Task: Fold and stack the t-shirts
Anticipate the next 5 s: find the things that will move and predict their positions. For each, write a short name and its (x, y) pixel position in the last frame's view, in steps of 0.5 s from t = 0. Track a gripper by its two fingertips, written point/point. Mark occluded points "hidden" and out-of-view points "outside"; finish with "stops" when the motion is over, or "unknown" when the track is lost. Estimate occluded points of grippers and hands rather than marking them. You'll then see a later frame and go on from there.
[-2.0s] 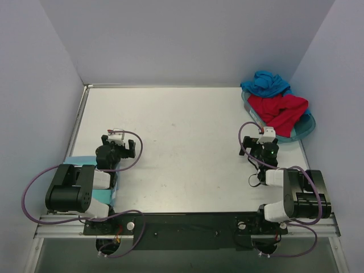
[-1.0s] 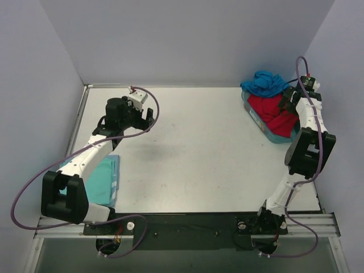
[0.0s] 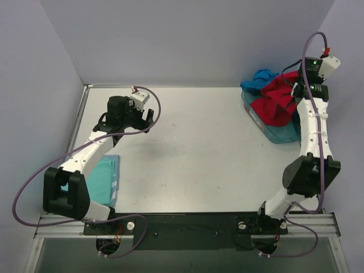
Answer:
red t-shirt: (278, 100) (286, 107) (298, 59) (179, 98) (193, 130) (195, 130) (195, 130) (197, 126) (207, 111) (216, 115) (211, 154)
robot's left gripper: (138, 113)/(153, 122) (137, 113)/(152, 123) (133, 110)/(149, 118) (115, 102)/(133, 107) (126, 116)/(140, 126) (140, 131)/(149, 142) (162, 141)/(164, 154) (165, 139)/(165, 140) (156, 99)/(156, 99) (128, 96)/(128, 96) (144, 173)/(144, 176)
robot's right gripper: (302, 87)/(305, 89) (305, 79)/(307, 81) outside (194, 63)/(195, 63) (223, 117)/(231, 121) (232, 137)/(244, 139) (236, 142)/(244, 143) (241, 141)/(242, 142) (262, 95)/(265, 95) (315, 71)/(318, 71) (243, 129)/(245, 130)

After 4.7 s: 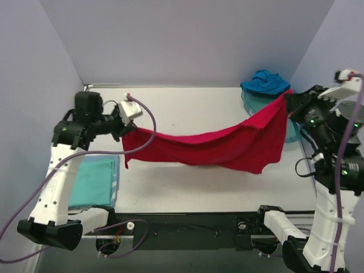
red t-shirt: (219, 143) (205, 161) (200, 169) (201, 169) (202, 169) (202, 169) (202, 169) (201, 169) (217, 154) (238, 153) (223, 157)
robot's left gripper: (137, 127)/(137, 127) (148, 168)/(148, 175) (152, 191)/(151, 196) (143, 186)/(142, 191) (142, 185)/(140, 190) (144, 181)/(142, 187) (144, 180)/(142, 186) (144, 186)/(144, 186) (153, 162)/(153, 162) (134, 129)/(134, 129) (144, 124)/(144, 124)
robot's right gripper: (285, 93)/(288, 93) (239, 133)/(241, 134) (239, 134)/(241, 135) (241, 138)/(243, 139) (244, 138)/(245, 138) (244, 137)/(246, 138) (245, 137)/(246, 138) (247, 138)/(249, 139) (261, 118)/(263, 119) (345, 116)/(349, 116) (280, 61)/(283, 61)

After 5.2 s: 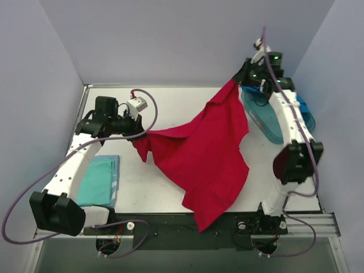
red t-shirt: (205, 152) (181, 135) (181, 135) (186, 134) (190, 133) (194, 133) (207, 131) (206, 145) (204, 151) (204, 151) (207, 153)
robot's left gripper: (147, 134)/(147, 134) (122, 120)/(129, 125) (139, 160)/(142, 168) (141, 163)/(143, 173) (160, 165)/(157, 177) (163, 165)/(160, 172) (144, 119)/(144, 119) (141, 167)/(141, 167) (148, 163)/(147, 169) (155, 194)/(147, 204) (157, 185)/(157, 185)
robot's right gripper: (232, 78)/(234, 78) (223, 100)/(237, 103) (208, 163)/(223, 163) (212, 167)/(214, 167) (222, 158)/(224, 159) (225, 157)/(227, 157) (256, 140)/(258, 141) (260, 149)/(262, 150) (252, 153)/(254, 154) (252, 158)/(253, 159) (251, 159)/(253, 161)

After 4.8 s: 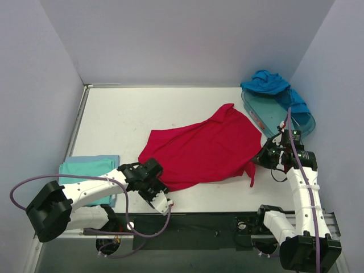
red t-shirt: (205, 151) (212, 157) (218, 163) (223, 168) (223, 168) (223, 168) (222, 167) (216, 156) (200, 123) (184, 64) (184, 81)
robot's left gripper: (161, 189)/(154, 196) (154, 134)/(154, 134) (149, 150)/(149, 151) (160, 148)/(160, 153) (166, 169)/(164, 176) (171, 172)/(169, 180) (169, 171)/(169, 171) (148, 109)/(148, 109) (101, 102)/(101, 102) (92, 26)/(92, 26) (87, 56)/(87, 56)
robot's right gripper: (251, 159)/(253, 161) (261, 139)/(263, 140) (271, 131)/(273, 132) (242, 134)/(243, 135) (244, 135)/(246, 136) (250, 136)/(251, 137) (251, 136)/(252, 137) (262, 129)/(264, 131) (249, 114)/(250, 116) (244, 37)/(244, 39) (253, 60)/(254, 61)

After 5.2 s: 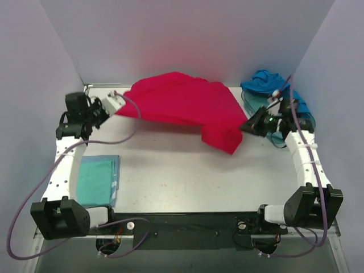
red t-shirt: (188, 105) (192, 152) (192, 152) (192, 152) (192, 152) (194, 152) (195, 156) (195, 152) stops
robot's left gripper: (104, 112)/(104, 112) (113, 165)/(113, 165) (120, 164)/(120, 164) (122, 164)/(122, 164) (123, 163)/(123, 163) (122, 168)/(122, 168) (123, 164)/(123, 164) (126, 155)/(126, 155) (128, 151)/(128, 151) (127, 141)/(130, 147) (135, 167)/(135, 175)
robot's right gripper: (238, 128)/(239, 129) (235, 182)/(237, 183) (231, 166)/(242, 172) (230, 198)/(241, 203) (231, 204)/(233, 206) (241, 190)/(244, 192) (241, 194)/(243, 195) (242, 161)/(244, 162) (241, 150)/(243, 150) (240, 142)/(250, 145) (255, 174)/(260, 183)

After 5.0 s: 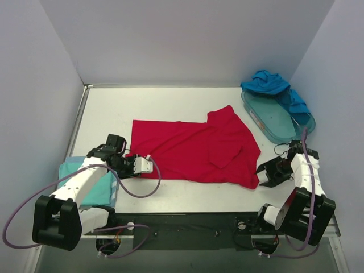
red t-shirt: (197, 151) (197, 151) (197, 151) (198, 151) (203, 154) (203, 154) (203, 154) (201, 156) stops
robot's left gripper: (135, 168)/(135, 176) (137, 177)/(136, 183) (137, 177)/(137, 177) (135, 178)/(135, 178) (132, 187)/(132, 187) (142, 176)/(141, 185) (139, 178)/(139, 178) (133, 183)/(133, 183) (138, 172)/(137, 183) (139, 170)/(140, 174) (138, 166)/(139, 171)
robot's right gripper: (254, 174)/(259, 184) (251, 182)/(252, 192) (253, 187)/(253, 196) (256, 190)/(256, 192) (266, 190)/(266, 192) (266, 187)/(268, 195) (265, 189)/(265, 191) (269, 188)/(270, 190) (280, 178)/(284, 187) (253, 176)/(255, 177) (261, 172)/(263, 174)

